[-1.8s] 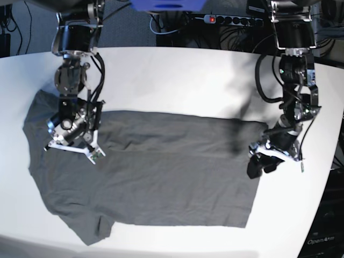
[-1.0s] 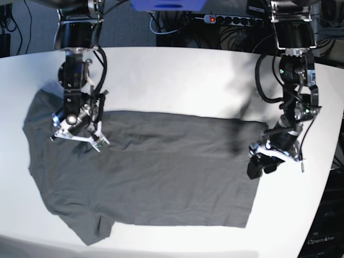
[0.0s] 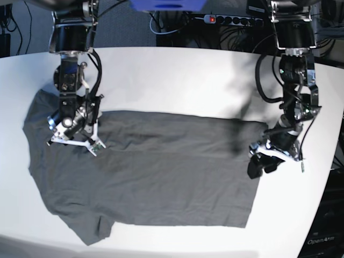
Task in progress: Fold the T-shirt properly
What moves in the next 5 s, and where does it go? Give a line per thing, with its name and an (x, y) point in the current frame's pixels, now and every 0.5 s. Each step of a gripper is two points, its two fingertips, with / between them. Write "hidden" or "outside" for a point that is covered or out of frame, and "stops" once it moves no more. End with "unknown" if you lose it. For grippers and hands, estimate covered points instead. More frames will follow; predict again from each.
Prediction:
robot's left gripper: (266, 174)/(252, 178) (266, 172)/(251, 175) (266, 172)/(252, 175) (266, 172)/(252, 175) (266, 172)/(252, 175) (266, 172)/(252, 175) (271, 172)/(256, 176) stops
robot's right gripper: (88, 115)/(74, 126) (90, 112)/(84, 117) (84, 117)/(83, 118) (75, 118)/(74, 120) (69, 126)/(68, 127) (63, 128)/(62, 129) (74, 118)/(73, 119) (65, 115)/(64, 116) (64, 119)/(63, 121) (65, 117)/(60, 125) (59, 116)/(45, 137)

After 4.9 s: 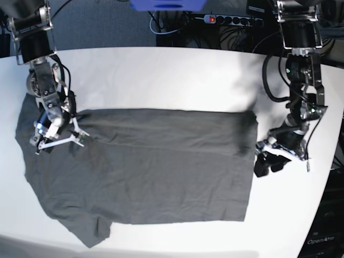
robot's left gripper: (273, 173)/(258, 176) (273, 173)/(258, 176) (275, 173)/(261, 176) (274, 172)/(260, 175) (276, 172)/(261, 175) (277, 172)/(263, 175) (277, 172)/(262, 175) (277, 172)/(263, 175) (281, 170)/(267, 173) (272, 178)/(257, 178) (245, 166)/(243, 166)
robot's right gripper: (62, 113)/(48, 134) (55, 107)/(41, 129) (50, 117)/(39, 140) (53, 129)/(42, 151) (35, 136)/(23, 157) (13, 147)/(12, 147) (25, 130)/(25, 130) (44, 119)/(44, 119) (45, 125)/(45, 126) stops

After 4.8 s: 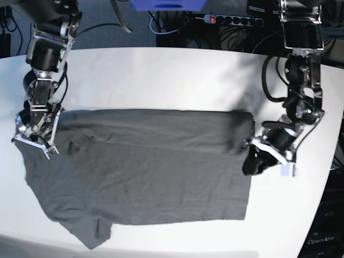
grey T-shirt: (132, 167) (132, 167) (132, 167) (132, 167) (132, 167) (132, 165) (131, 162) (130, 158) (127, 145) (128, 138) (129, 132)
robot's left gripper: (252, 175)/(246, 174) (241, 161)/(240, 161) (232, 152)/(231, 152) (239, 141)/(238, 141) (238, 141)/(237, 141) (242, 139)/(241, 139) (243, 134)/(242, 133) (246, 124)/(245, 123) (246, 111)/(245, 111) (252, 101)/(251, 101) (254, 85)/(253, 85)
robot's right gripper: (47, 124)/(46, 125) (47, 124)/(46, 124) (48, 123)/(48, 123) (48, 120)/(48, 121) (49, 118)/(49, 118) (48, 108)/(47, 108) (47, 101)/(46, 101) (45, 94)/(45, 94) (43, 78)/(42, 79) (43, 70)/(42, 70) (43, 66)/(42, 66)

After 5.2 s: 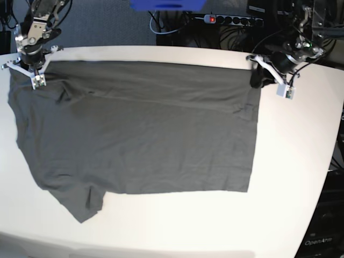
grey T-shirt: (130, 129) (130, 125) (131, 123) (130, 123) (130, 123) (131, 122) (132, 120) stops
robot's left gripper: (255, 82)/(254, 81) (253, 72)/(252, 72) (252, 70)/(251, 69) (251, 72)/(250, 71) (249, 79)/(248, 79) (247, 71)/(246, 71) (259, 73)/(258, 73) (263, 79)/(262, 79) (260, 85)/(259, 85) (266, 92)/(265, 91) (267, 92)/(265, 91)
robot's right gripper: (44, 64)/(43, 64) (44, 61)/(44, 61) (46, 57)/(45, 57) (45, 58)/(45, 58) (46, 59)/(46, 59) (47, 59)/(47, 59) (46, 62)/(46, 62) (45, 63)/(45, 64) stops

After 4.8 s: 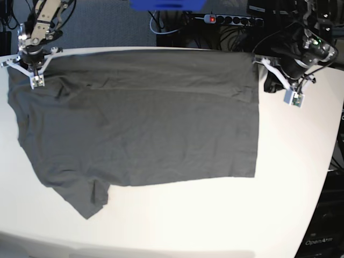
robot's left gripper: (267, 92)/(265, 91) (267, 92)/(265, 92) (267, 88)/(266, 88) (268, 93)/(266, 93) (266, 93)/(265, 92) (265, 92)/(264, 92) (266, 99)/(264, 99) (283, 131)/(282, 131) (291, 159)/(289, 159) (279, 182)/(271, 181) (278, 176)/(260, 174)
robot's right gripper: (44, 64)/(44, 64) (43, 60)/(43, 60) (43, 58)/(43, 58) (38, 60)/(38, 60) (33, 60)/(33, 60) (28, 69)/(28, 69) (29, 91)/(29, 91) (37, 143)/(37, 143) (58, 170)/(58, 171) (60, 171)/(60, 172) (60, 163)/(60, 163)

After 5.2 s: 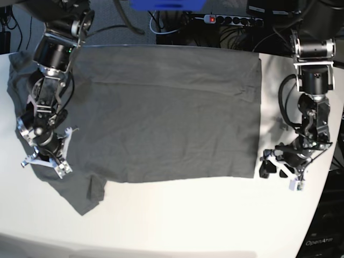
robot's left gripper: (279, 177)/(262, 176) (267, 182)/(250, 180) (260, 175)/(243, 174) (259, 177)/(243, 177) (256, 174)/(239, 173) (242, 175)/(226, 173) (233, 168)/(230, 167) (233, 166)/(231, 166) (233, 165)/(232, 164) (233, 162)/(232, 162) (234, 162)/(233, 162)
robot's right gripper: (60, 163)/(60, 163) (61, 161)/(61, 161) (62, 157)/(62, 157) (62, 157)/(62, 157) (62, 157)/(62, 157) (62, 157)/(62, 157) (62, 157)/(62, 157) (59, 171)/(59, 171) (61, 194)/(61, 194) (52, 194)/(52, 194) (41, 193)/(41, 193)

